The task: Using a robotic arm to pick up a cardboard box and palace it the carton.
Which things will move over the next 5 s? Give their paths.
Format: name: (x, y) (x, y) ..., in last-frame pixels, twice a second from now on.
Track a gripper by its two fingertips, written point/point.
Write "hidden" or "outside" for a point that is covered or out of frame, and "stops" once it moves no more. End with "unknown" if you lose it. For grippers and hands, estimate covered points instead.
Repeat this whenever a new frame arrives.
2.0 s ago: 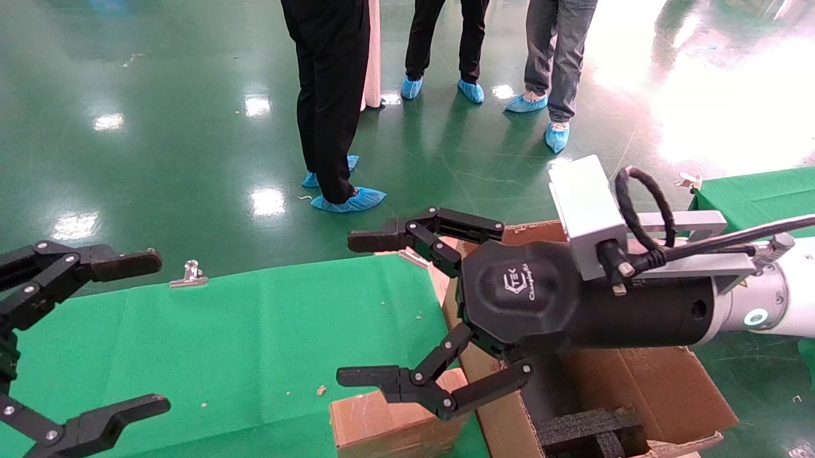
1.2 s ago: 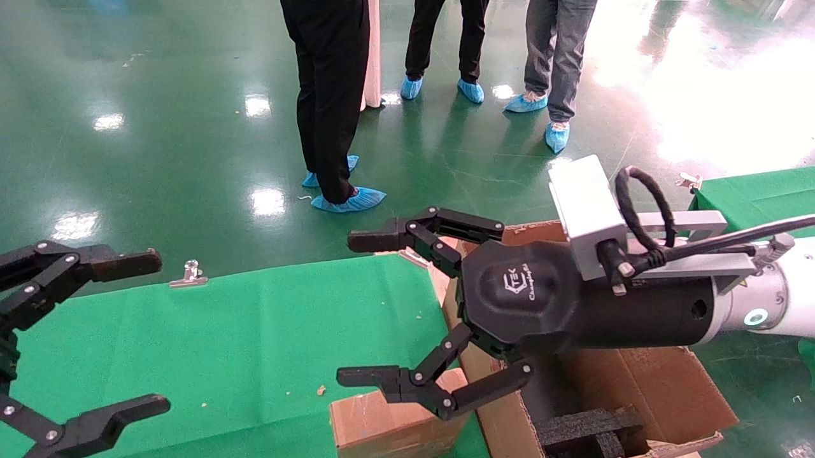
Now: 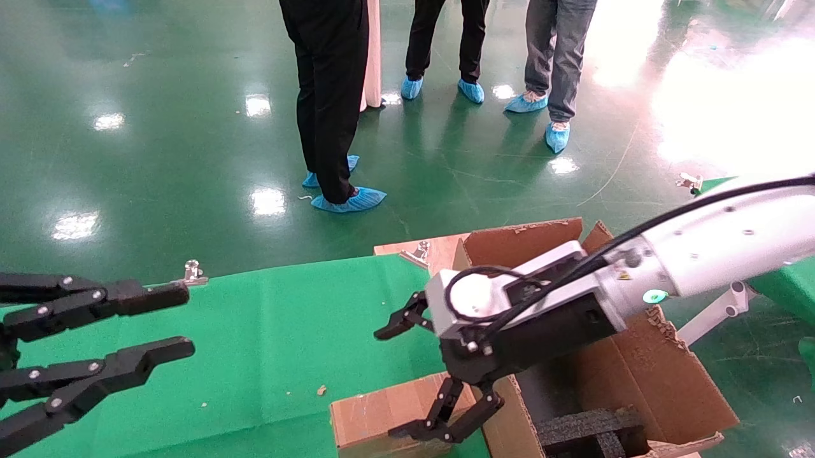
small brown cardboard box: (399, 421) (399, 421) (399, 421) (399, 421) (399, 421) (399, 418) (401, 400) (413, 308) (460, 209) (555, 235) (627, 257)
robot's left gripper: (123, 358)/(118, 302) (127, 336)/(125, 320) (127, 331)/(126, 325) (127, 331)/(126, 325) (126, 342)/(123, 315) (116, 375)/(109, 291) (100, 400)/(93, 277) stops
robot's right gripper: (396, 415)/(383, 339) (407, 422)/(387, 356) (420, 423)/(394, 364) (428, 421)/(398, 368) (427, 421)/(398, 368) (421, 418)/(399, 377) (413, 402)/(403, 383) (424, 302)/(418, 288) (457, 200)/(453, 185) (547, 188)/(545, 175) (634, 236)/(634, 224)

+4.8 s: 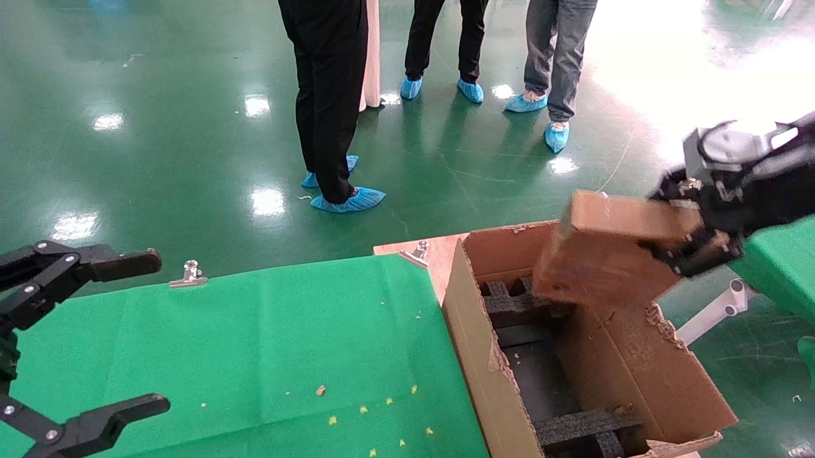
small brown cardboard box: (613, 251) (649, 267) (621, 254) (620, 282) (619, 290) (626, 299) (627, 305) (619, 311) (610, 321) (603, 332) (599, 343)
robot's right gripper: (610, 217)/(609, 204) (646, 249)/(649, 240) (636, 244)/(640, 238) (633, 258)/(638, 254) (628, 270)/(634, 267) (635, 274)/(641, 271) (637, 276)/(644, 275) (628, 283)/(635, 281) (613, 294)/(619, 293) (599, 310)/(605, 308) (593, 330)/(599, 328)

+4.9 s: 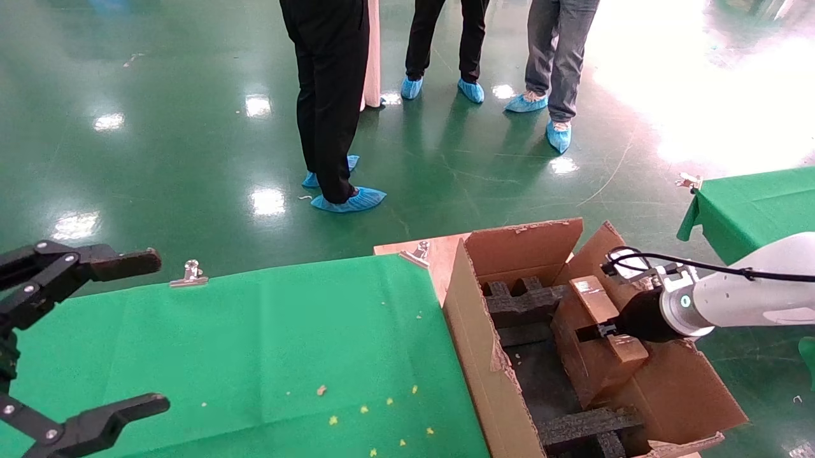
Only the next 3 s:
small brown cardboard box: (599, 341) (599, 350) (598, 356) (596, 358) (579, 373) stops
robot's right gripper: (593, 325)/(600, 324) (593, 344)/(599, 342) (592, 351)/(598, 349) (590, 349)/(600, 346) (584, 339)/(608, 332) (552, 278)/(586, 267) (483, 239)/(517, 218)

